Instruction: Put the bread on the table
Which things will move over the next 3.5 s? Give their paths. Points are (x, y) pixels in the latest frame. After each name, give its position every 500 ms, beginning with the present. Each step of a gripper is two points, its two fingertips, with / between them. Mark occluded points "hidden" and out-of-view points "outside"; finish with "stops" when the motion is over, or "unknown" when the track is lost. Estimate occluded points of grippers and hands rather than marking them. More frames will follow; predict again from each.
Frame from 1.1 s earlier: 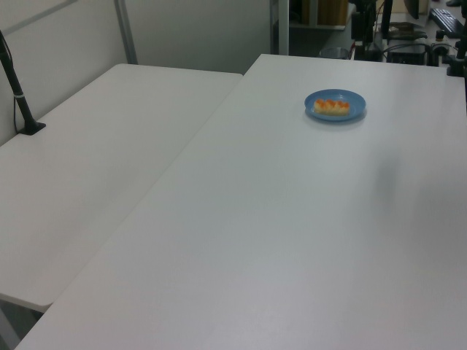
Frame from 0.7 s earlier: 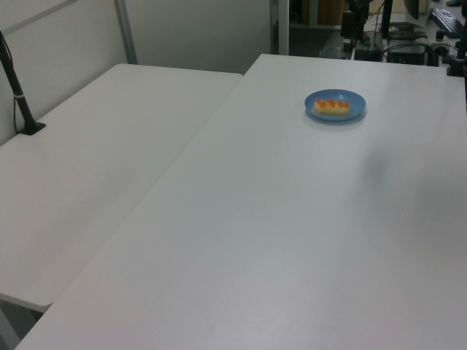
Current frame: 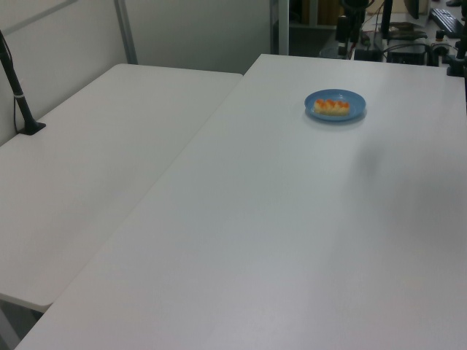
bread loaf with orange top: (332, 107) (332, 107) (332, 107) (332, 107) (333, 102) (347, 105) (362, 142) (369, 156)
gripper: (354, 43)/(344, 55) (340, 67)/(326, 80) (344, 80)/(335, 94) (337, 101)/(329, 115) (332, 99)/(330, 104) (347, 99)/(345, 104) (365, 143)/(364, 149) (368, 137)/(365, 152)

